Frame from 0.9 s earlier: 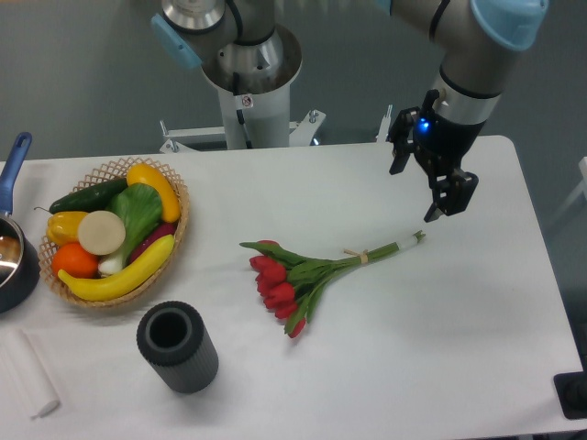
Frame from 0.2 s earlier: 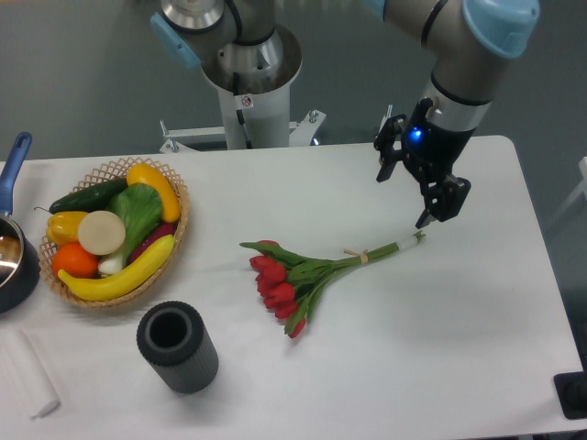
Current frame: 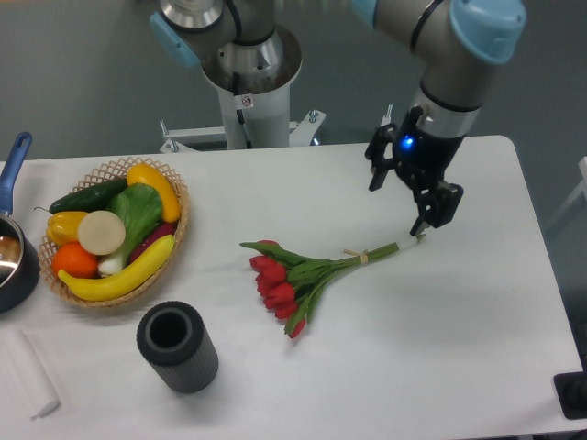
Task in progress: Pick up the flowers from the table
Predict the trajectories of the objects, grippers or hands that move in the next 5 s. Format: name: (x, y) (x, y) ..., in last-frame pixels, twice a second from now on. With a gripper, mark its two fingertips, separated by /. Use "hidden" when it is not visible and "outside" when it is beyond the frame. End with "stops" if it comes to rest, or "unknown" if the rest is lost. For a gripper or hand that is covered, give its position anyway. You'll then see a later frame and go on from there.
red tulip bouquet: (314, 274) (314, 274) (314, 274) (314, 274) (314, 274) (311, 275) (312, 276) (313, 277) (313, 275) (312, 273) (322, 240)
gripper: (415, 230)/(377, 190) (385, 259)/(343, 226) (360, 265)/(323, 231) (354, 275)/(320, 240) (343, 285)/(312, 250) (334, 293)/(302, 260) (329, 291)/(302, 262) (322, 283)/(312, 272) (343, 289)/(330, 278) (339, 278)/(322, 266) (356, 256)/(333, 244)

